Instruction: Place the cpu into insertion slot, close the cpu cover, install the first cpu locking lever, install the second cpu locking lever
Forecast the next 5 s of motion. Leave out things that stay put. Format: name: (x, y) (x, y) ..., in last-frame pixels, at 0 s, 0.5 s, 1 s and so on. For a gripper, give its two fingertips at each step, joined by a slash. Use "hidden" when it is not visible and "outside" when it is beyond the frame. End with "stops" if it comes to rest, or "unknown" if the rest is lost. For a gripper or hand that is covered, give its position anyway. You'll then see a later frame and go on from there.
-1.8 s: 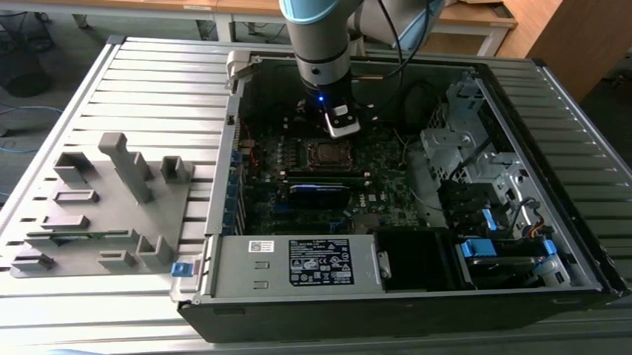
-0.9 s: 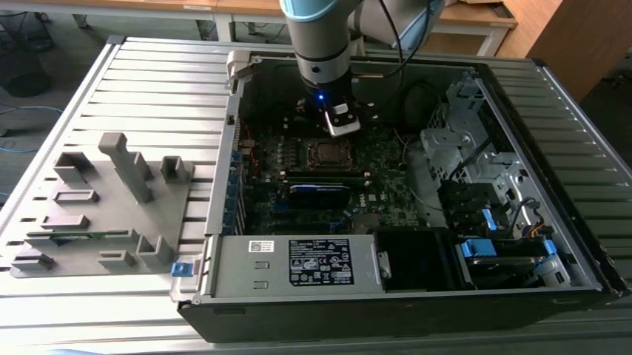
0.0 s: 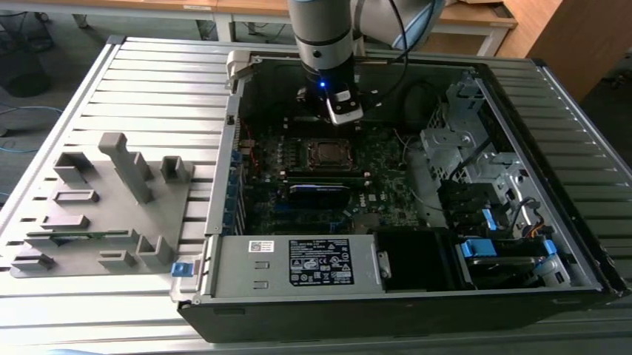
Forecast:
gripper: (339, 127)/(339, 127) (339, 126)/(339, 126) (337, 130)/(336, 130) (332, 134)/(332, 134) (331, 135)/(331, 135) (331, 135)/(331, 135) (330, 135)/(330, 135) (331, 136)/(330, 136) (331, 137)/(330, 137) (331, 132)/(331, 132) (331, 131)/(331, 131)

